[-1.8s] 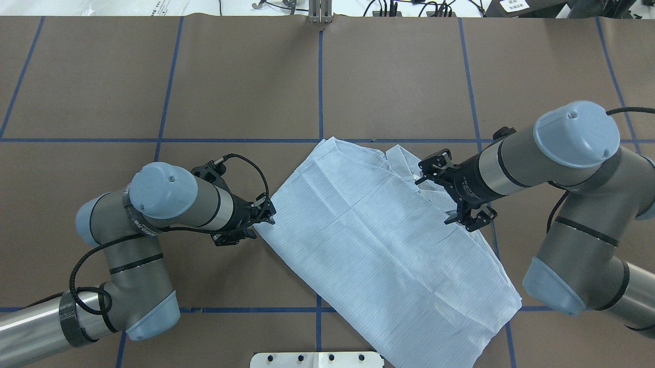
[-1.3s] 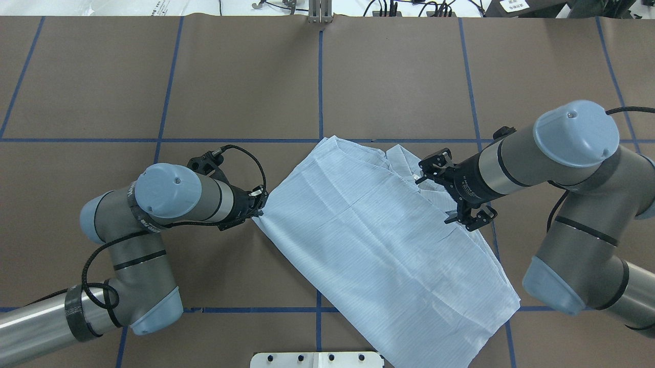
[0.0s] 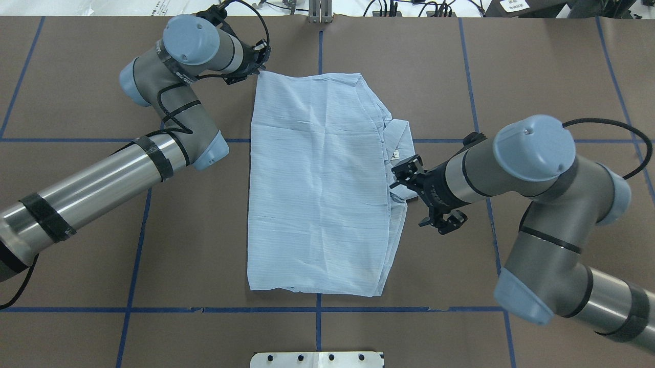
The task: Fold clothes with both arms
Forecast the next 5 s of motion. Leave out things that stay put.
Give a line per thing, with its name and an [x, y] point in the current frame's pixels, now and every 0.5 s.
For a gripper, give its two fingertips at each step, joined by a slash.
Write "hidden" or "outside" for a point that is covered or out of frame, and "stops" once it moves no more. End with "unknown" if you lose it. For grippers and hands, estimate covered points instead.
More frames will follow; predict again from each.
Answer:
robot's left gripper: [260, 70]/[263, 67] [245, 83]/[264, 67] [241, 87]/[259, 71] [240, 87]/[259, 72] [241, 88]/[259, 72] [241, 88]/[259, 72] [239, 102]/[257, 85] [233, 191]/[250, 171] [241, 262]/[258, 241] [246, 278]/[262, 260] [247, 289]/[262, 272]
robot's right gripper: [394, 188]/[421, 222] [359, 222]/[387, 253] [354, 255]/[381, 285] [356, 257]/[380, 284] [362, 261]/[377, 279] [370, 267]/[374, 272] stops

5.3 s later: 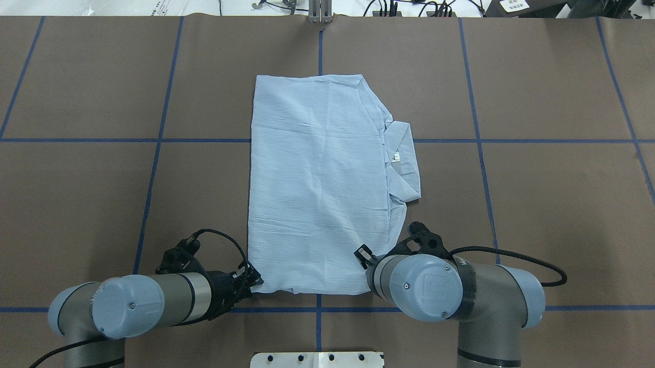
light blue shirt: [324, 184] [324, 185] [328, 197] [330, 192] [330, 170] [330, 163] [330, 156] [331, 145] stops
robot's left gripper: [249, 292]/[262, 277] [258, 286]/[259, 286] [267, 287]/[267, 286] [270, 252]/[271, 252] [270, 161]/[270, 161] [266, 114]/[266, 113] [268, 100]/[268, 100] [251, 88]/[267, 72] [229, 90]/[256, 69] [157, 96]/[188, 89] [18, 93]/[52, 104]
robot's right gripper: [371, 271]/[371, 271] [371, 271]/[371, 271] [373, 278]/[373, 278] [380, 254]/[380, 254] [379, 178]/[379, 178] [372, 127]/[372, 128] [367, 109]/[367, 109] [363, 86]/[370, 91] [390, 62]/[419, 79] [458, 65]/[491, 78] [544, 84]/[578, 91]

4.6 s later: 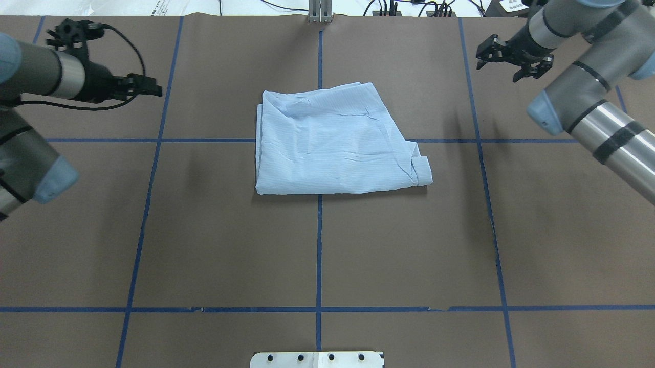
robot's left gripper: [127, 96]/[159, 93] outside/[24, 108] outside outside outside outside outside outside outside outside outside
robot's right gripper: [479, 68]/[512, 79] [564, 93]/[599, 99] [636, 118]/outside outside outside outside outside outside stops

